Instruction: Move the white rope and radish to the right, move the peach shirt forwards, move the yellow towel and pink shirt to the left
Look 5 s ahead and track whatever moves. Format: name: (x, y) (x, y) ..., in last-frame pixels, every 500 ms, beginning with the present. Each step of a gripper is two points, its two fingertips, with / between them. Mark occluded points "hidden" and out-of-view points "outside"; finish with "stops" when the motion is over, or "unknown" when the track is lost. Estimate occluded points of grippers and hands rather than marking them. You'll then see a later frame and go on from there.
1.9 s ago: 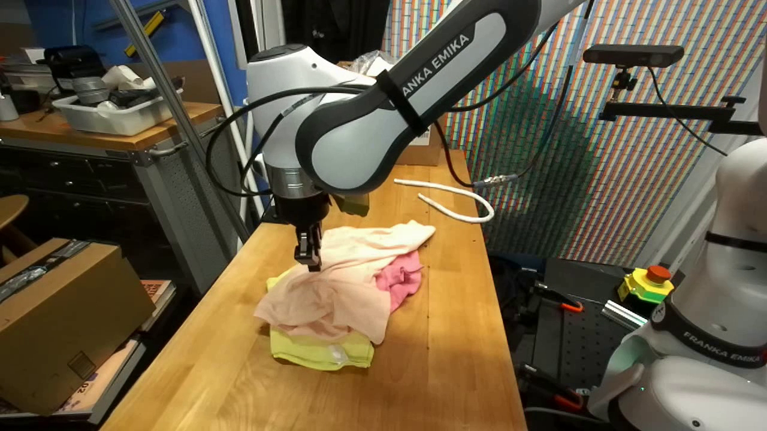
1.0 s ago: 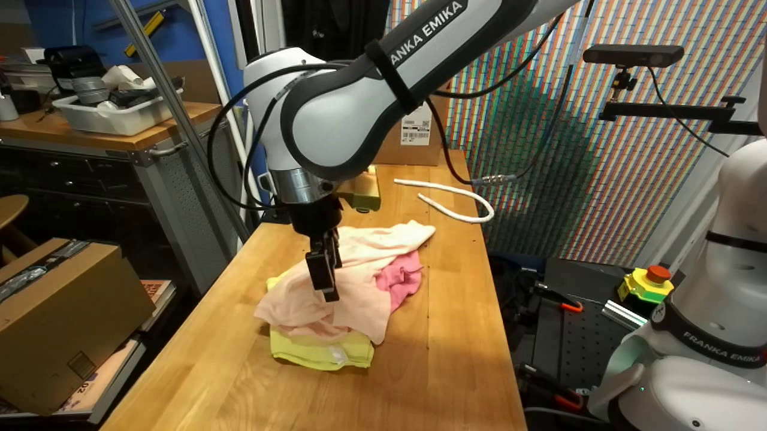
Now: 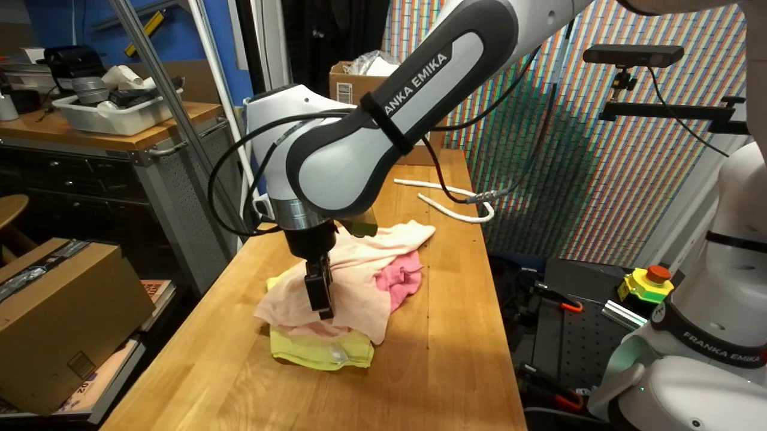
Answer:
peach shirt: (342, 280) (342, 280) (341, 280) (340, 277) (335, 265) (331, 254) (331, 239) (334, 230) (347, 229) (360, 228) (370, 226)
gripper: (327, 282)/(328, 314) (327, 290)/(329, 326) (327, 298)/(329, 322) (323, 305)/(323, 309) (312, 293)/(312, 296) (299, 261)/(299, 264) (294, 214)/(293, 217) (299, 198)/(297, 202) (324, 197)/(323, 200) (348, 187)/(347, 190) (369, 182)/(367, 185)

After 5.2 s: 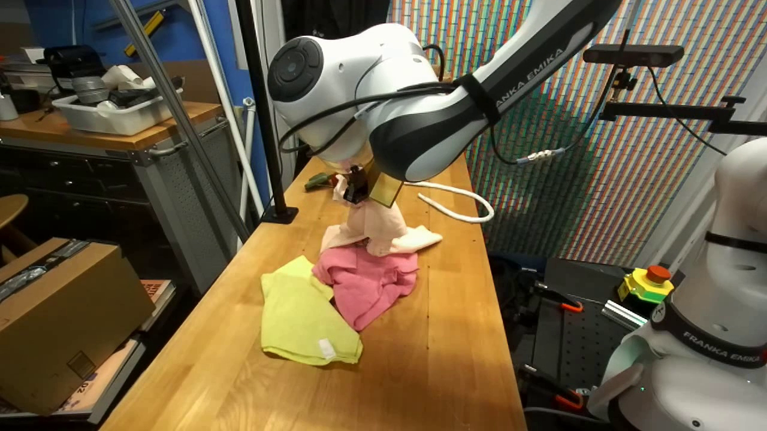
peach shirt: (374, 225) (382, 231) (392, 239) (407, 247) stops
gripper: (376, 183)/(374, 186) (397, 197)/(395, 200) (413, 210)/(411, 214) (421, 203)/(409, 223) (407, 188)/(387, 220) (365, 203)/(342, 235) (334, 232)/(317, 266) (331, 261)/(328, 298) (322, 269)/(324, 308) (311, 266)/(312, 304) (310, 268)/(312, 305)

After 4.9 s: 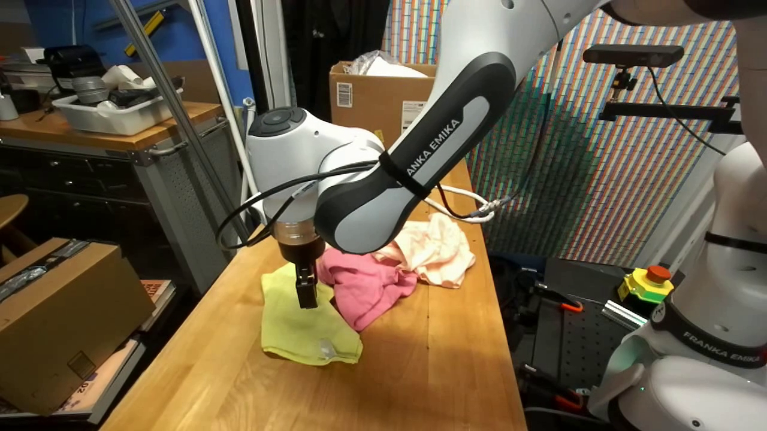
yellow towel: (304, 315) (305, 315) (307, 317) (308, 318) (298, 325) (284, 335) (268, 353) (245, 372) (230, 372) (228, 370) (231, 366)
gripper: (310, 267)/(312, 304) (310, 277)/(313, 313) (311, 288)/(318, 323) (311, 291)/(321, 323) (306, 295)/(316, 328) (285, 303)/(292, 339) (271, 319)/(278, 358) (254, 333)/(256, 377) (245, 332)/(235, 378) (247, 329)/(239, 375) (249, 301)/(245, 347)

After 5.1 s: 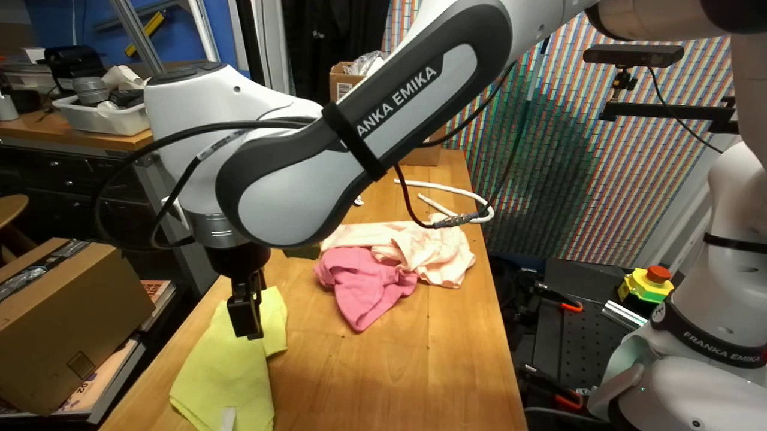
peach shirt: (412, 248) (412, 248) (412, 248) (412, 248) (412, 248) (412, 248) (411, 249) (403, 255) (395, 261) stops
pink shirt: (367, 284) (367, 284) (367, 284) (367, 284) (367, 284) (367, 285) (367, 288) (364, 303) (361, 316) stops
gripper: (259, 289)/(256, 334) (301, 259)/(303, 295) (331, 250)/(337, 283) (345, 253)/(352, 283) (352, 252)/(358, 280) (351, 255)/(352, 280) (356, 261)/(359, 289) (351, 268)/(354, 298) (342, 289)/(338, 320) (342, 290)/(335, 320) (347, 269)/(343, 302)

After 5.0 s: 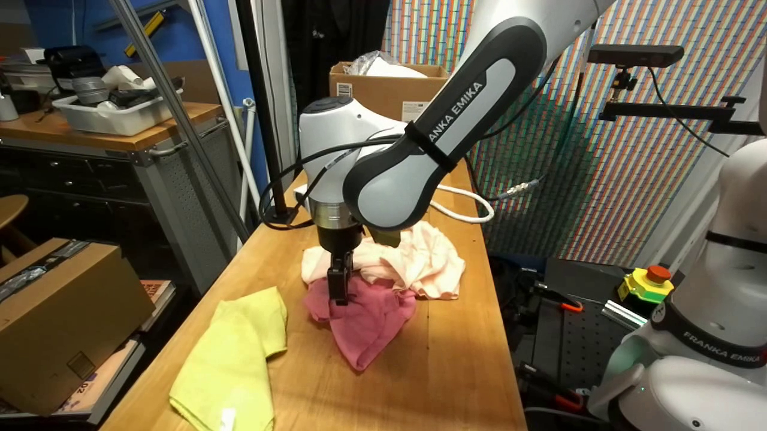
peach shirt: (395, 261) (395, 261) (395, 261) (395, 261) (394, 263) (391, 262) (393, 253) (392, 241) (377, 238) (360, 233) (363, 232)
pink shirt: (361, 316) (361, 316) (361, 316) (361, 316) (361, 315) (357, 303) (350, 272) (345, 245) (330, 240) (322, 222) (345, 210)
gripper: (347, 269)/(343, 302) (356, 270)/(353, 304) (349, 278)/(346, 313) (354, 289)/(351, 323) (353, 297)/(351, 321) (349, 303)/(349, 308) (340, 258)/(339, 261) (342, 230)/(342, 233) (324, 228)/(323, 231) (314, 203)/(312, 206) (312, 187)/(310, 190)

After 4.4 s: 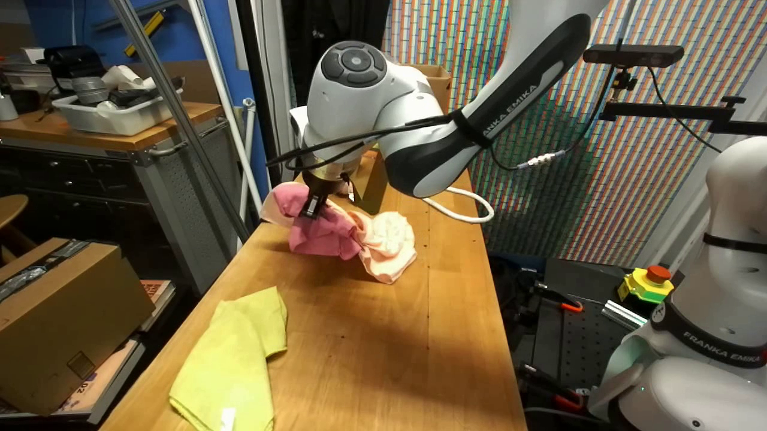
pink shirt: (318, 224) (341, 212) (364, 201) (393, 198) (407, 209) (410, 229) (416, 256) (421, 283) (435, 344) (413, 363) (405, 368)
gripper: (314, 208)/(313, 211) (311, 188)/(309, 191) (347, 180)/(345, 183) (397, 173)/(395, 176) (401, 184)/(399, 187) (398, 208)/(397, 211) (398, 236)/(397, 239) (405, 270)/(404, 273) (416, 326)/(417, 330) (395, 344)/(396, 349) (389, 332)/(392, 349)

